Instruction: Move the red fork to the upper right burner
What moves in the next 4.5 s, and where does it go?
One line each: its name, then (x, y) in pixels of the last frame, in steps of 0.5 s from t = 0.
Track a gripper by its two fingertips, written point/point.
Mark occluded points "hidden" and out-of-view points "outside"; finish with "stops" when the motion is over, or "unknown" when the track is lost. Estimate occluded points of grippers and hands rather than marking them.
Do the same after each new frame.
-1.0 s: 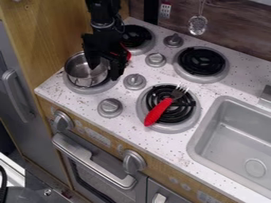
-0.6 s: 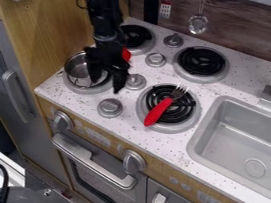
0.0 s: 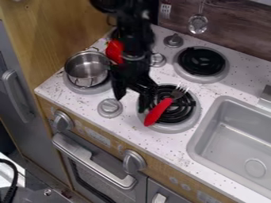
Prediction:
fork with red handle: (166, 105) (166, 105) (166, 105) (166, 105) (169, 95) (189, 61) (203, 53) (208, 55) (208, 58) (207, 61)
black robot gripper: (119, 100)/(141, 112) (130, 110)/(153, 122) (136, 119)/(158, 131) (141, 121)/(155, 130) (145, 113)/(157, 121) (169, 82)/(181, 87) (184, 73)/(197, 78) (191, 74)/(203, 77) (178, 74)/(197, 79) (165, 73)/(190, 81)

